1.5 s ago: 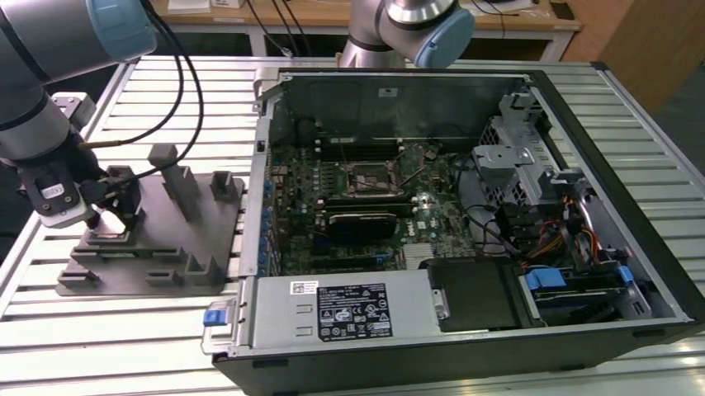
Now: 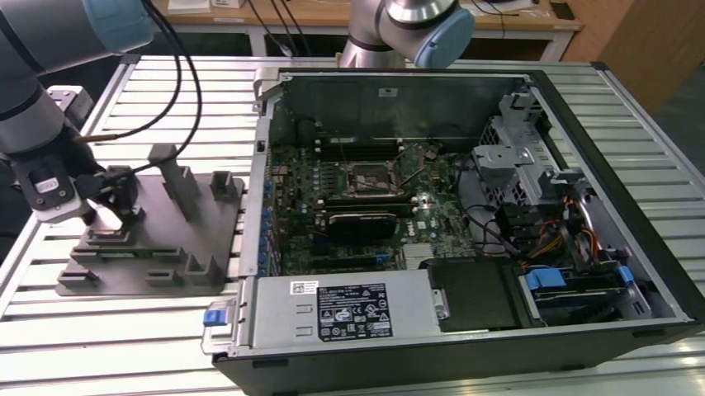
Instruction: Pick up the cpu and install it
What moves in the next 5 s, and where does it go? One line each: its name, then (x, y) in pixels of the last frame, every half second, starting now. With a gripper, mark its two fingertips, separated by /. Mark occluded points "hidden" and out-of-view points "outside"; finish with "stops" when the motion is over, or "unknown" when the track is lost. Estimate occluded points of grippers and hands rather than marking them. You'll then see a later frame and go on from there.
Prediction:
silver square CPU: (107, 220) (103, 215) (100, 210) (96, 205) (91, 200) (88, 195) (83, 191) (79, 187) (76, 183) (72, 179) (67, 175)
gripper: (130, 222)/(100, 222) (128, 219)/(97, 219) (122, 212)/(90, 211) (120, 208)/(87, 208) (117, 204)/(84, 204) (114, 200)/(80, 200) (111, 196)/(77, 196) (108, 192)/(73, 192) (105, 188)/(70, 188) (101, 184)/(66, 183) (98, 179)/(62, 179)

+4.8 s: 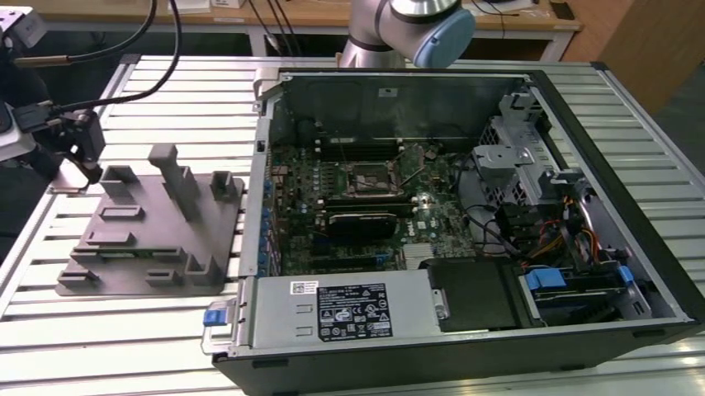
silver square CPU: (69, 177) (65, 172) (60, 168) (56, 163) (52, 157) (46, 152) (41, 146) (35, 141) (30, 134) (25, 127) (20, 120)
gripper: (100, 181)/(64, 181) (96, 177)/(60, 176) (93, 172)/(56, 172) (89, 167)/(51, 166) (85, 162)/(47, 161) (81, 156)/(42, 156) (77, 151)/(38, 150) (73, 145)/(33, 144) (68, 139)/(27, 138) (64, 132)/(22, 132) (59, 126)/(17, 126)

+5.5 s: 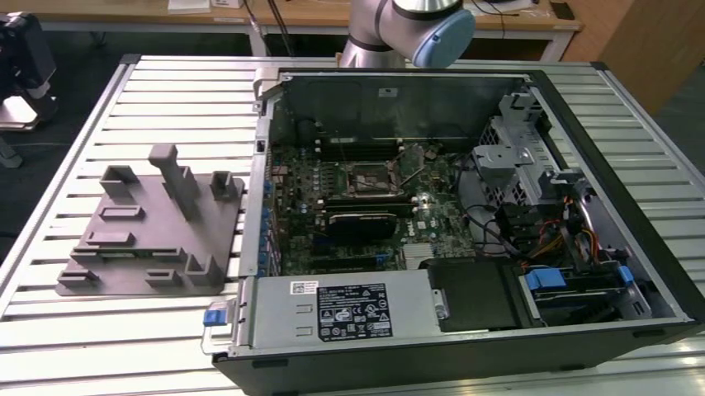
silver square CPU: (14, 113) (24, 113) (33, 113) (42, 112) (62, 112) (83, 112) (102, 111) (121, 111) (140, 110) (160, 110) (179, 110)
gripper: (55, 119)/(12, 119) (55, 119)/(12, 118) (65, 119)/(22, 119) (83, 119)/(40, 118) (102, 119)/(59, 118) (121, 119)/(78, 118) (140, 119)/(98, 118) (158, 119)/(116, 118) (175, 119)/(133, 118) (192, 119)/(151, 118) (209, 118)/(168, 118)

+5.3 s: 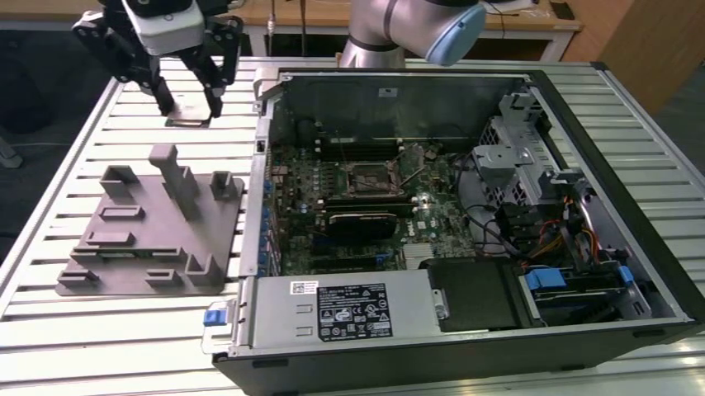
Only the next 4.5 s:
silver square CPU: (191, 110) (204, 110) (221, 110) (236, 110) (253, 109) (269, 109) (285, 109) (301, 109) (317, 109) (334, 109)
gripper: (218, 118)/(177, 117) (233, 118)/(192, 117) (248, 118)/(208, 117) (265, 118)/(224, 117) (281, 118)/(241, 117) (296, 118)/(256, 117) (311, 118)/(272, 117) (326, 118)/(287, 117) (341, 118)/(302, 117) (356, 118)/(317, 116)

